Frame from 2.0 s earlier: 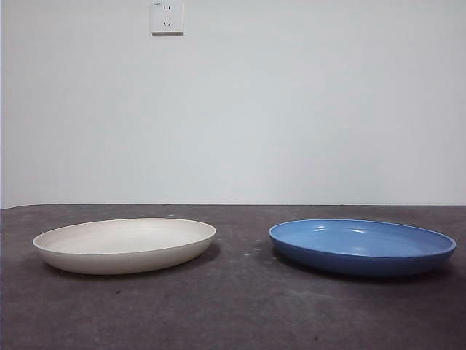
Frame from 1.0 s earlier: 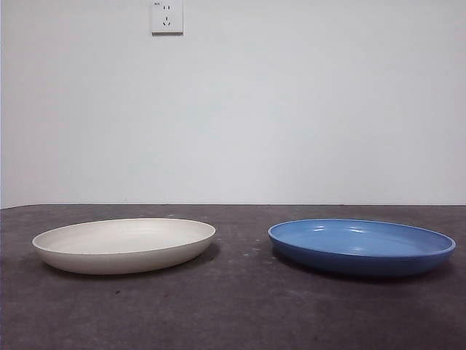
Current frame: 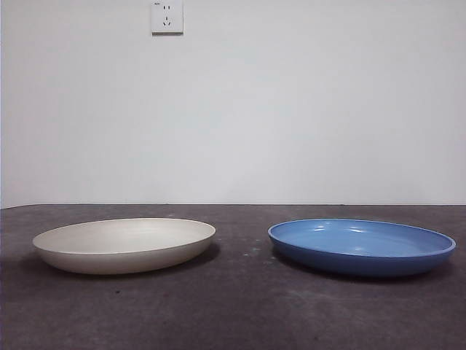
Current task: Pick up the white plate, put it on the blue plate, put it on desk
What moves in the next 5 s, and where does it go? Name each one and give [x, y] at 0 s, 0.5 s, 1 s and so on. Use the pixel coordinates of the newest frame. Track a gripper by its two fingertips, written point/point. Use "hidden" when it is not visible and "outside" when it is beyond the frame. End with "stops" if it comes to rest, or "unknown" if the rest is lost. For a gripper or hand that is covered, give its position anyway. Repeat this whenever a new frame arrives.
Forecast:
white plate: [124, 246] [124, 246] [124, 246] [124, 246] [124, 246] [124, 246] [124, 246] [125, 246] [129, 225] [134, 190] [207, 145]
left gripper: outside [0, 51]/[7, 27] [1, 43]/[38, 19] [15, 102]/[68, 83] [32, 157]/[89, 142] [36, 208]/[91, 198] [41, 237]/[95, 229] [47, 242]/[90, 241] [60, 215]/[79, 218] [65, 172]/[77, 175] [135, 140]/[144, 139]

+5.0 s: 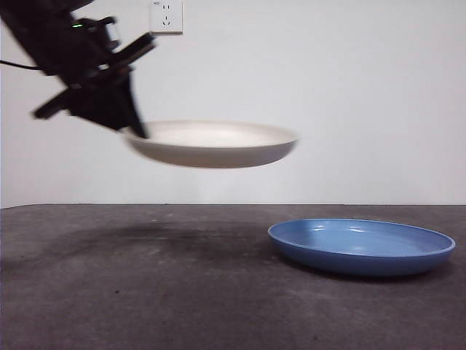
white plate: [210, 144] [295, 153] [343, 186] [357, 232] stops
left gripper: [138, 139]/[146, 138] [217, 152]/[224, 150] [260, 181]/[267, 179] [271, 222]/[278, 222] [264, 212]/[309, 195] [234, 102]/[277, 80] [150, 46]/[188, 8] [120, 39]/[152, 0] [119, 18]/[149, 0] stops

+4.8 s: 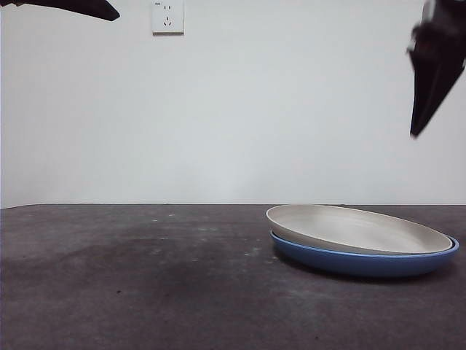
white plate: [359, 235] [359, 235] [359, 235] [359, 235] [360, 236] [360, 236] [345, 209] [305, 188] [251, 208] [229, 224] [230, 232]
blue plate: [364, 248] [364, 248] [364, 248] [364, 248] [365, 249] [365, 250] [350, 221] [309, 201] [255, 223] [233, 238] [233, 244]
right gripper: [414, 137]/[465, 149] [412, 200]/[465, 211] [418, 232]/[456, 239] [427, 239]/[446, 242] [437, 243]/[443, 244] [436, 241]/[442, 242] [418, 195]/[425, 197] [379, 180]/[385, 182] [327, 204]/[333, 207] [305, 223]/[311, 225] [295, 216]/[320, 227]

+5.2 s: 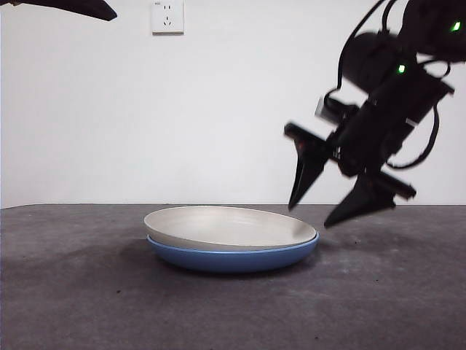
right gripper: [290, 210]/[325, 226] [309, 113]/[345, 133] [369, 32]/[407, 66] [418, 1]/[444, 37] [421, 2]/[441, 30] [426, 11]/[430, 16] stops

